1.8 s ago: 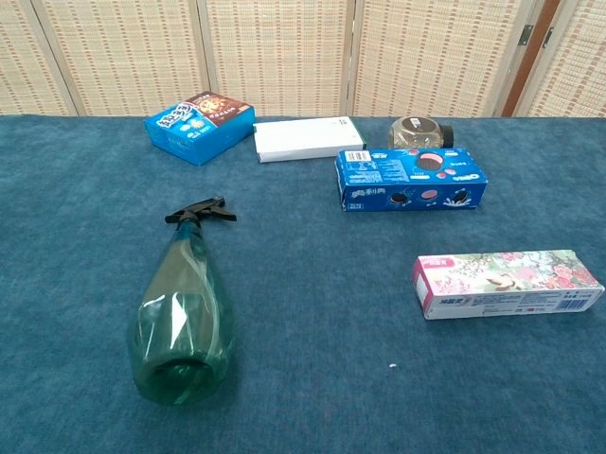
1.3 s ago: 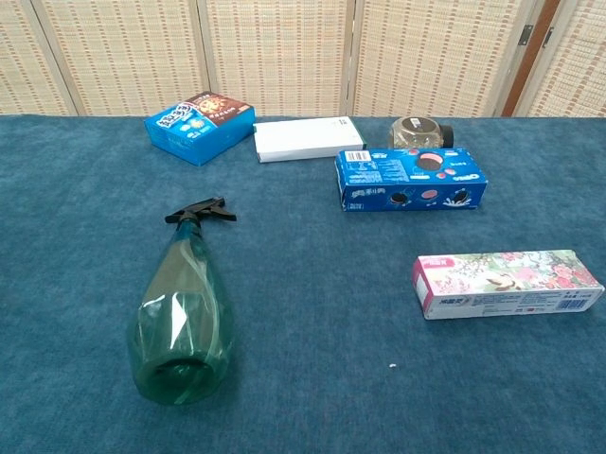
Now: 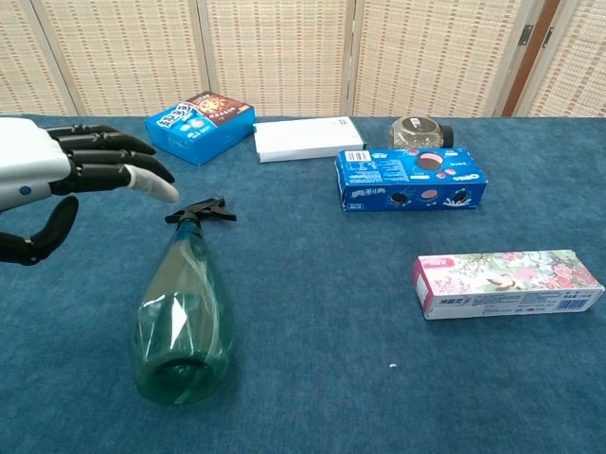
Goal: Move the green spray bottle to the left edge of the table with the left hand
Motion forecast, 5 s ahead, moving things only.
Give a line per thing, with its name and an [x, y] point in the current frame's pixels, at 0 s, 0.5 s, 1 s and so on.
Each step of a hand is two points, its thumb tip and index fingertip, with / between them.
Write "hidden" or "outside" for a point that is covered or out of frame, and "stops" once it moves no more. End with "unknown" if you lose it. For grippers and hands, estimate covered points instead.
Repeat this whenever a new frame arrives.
green spray bottle: [183, 312] [183, 312] [183, 312] [183, 312] [183, 312] [164, 313] [122, 303] [92, 287] [66, 269] [52, 251] [45, 236]
left robot hand: [72, 201]/[173, 197] [103, 222]/[207, 222] [161, 244]/[259, 239] [179, 260]/[271, 259] [171, 275]/[248, 288] [147, 278]/[206, 306] [103, 266]/[152, 302] [54, 255]/[93, 294] [10, 245]/[37, 286] [0, 239]/[2, 272] [0, 223]/[0, 248]

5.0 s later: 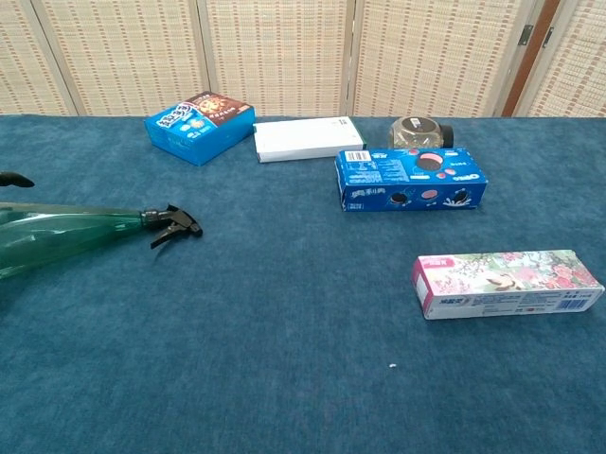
left robot hand: [0, 223]/[0, 248] [0, 219]/[0, 225] [10, 223]/[26, 177] [42, 229]/[79, 145] [76, 244]/[110, 162] [87, 258]/[119, 189] [81, 260]/[108, 201] [80, 256]/[103, 201] [81, 256]/[100, 204] [75, 260]/[88, 212] [69, 261]/[81, 213]

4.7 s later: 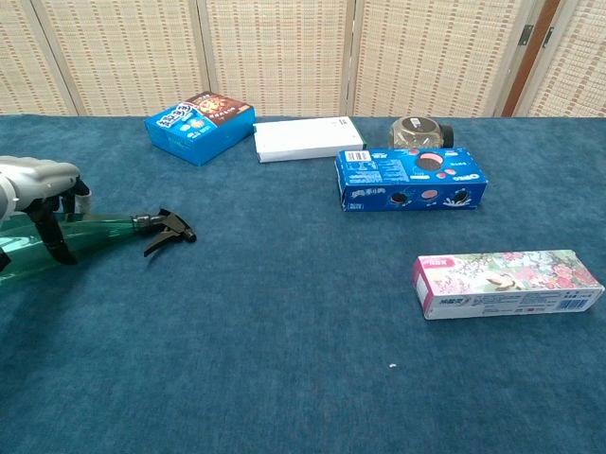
green spray bottle: [40, 242] [37, 240] [39, 227] [39, 194] [26, 142] [10, 169] [4, 187] [4, 198] [5, 207] [5, 215] [4, 221]
left robot hand: [73, 262]/[84, 214] [67, 260]/[79, 212] [73, 243]/[80, 193] [76, 201]/[70, 148] [55, 128]/[17, 70] outside outside outside outside outside outside

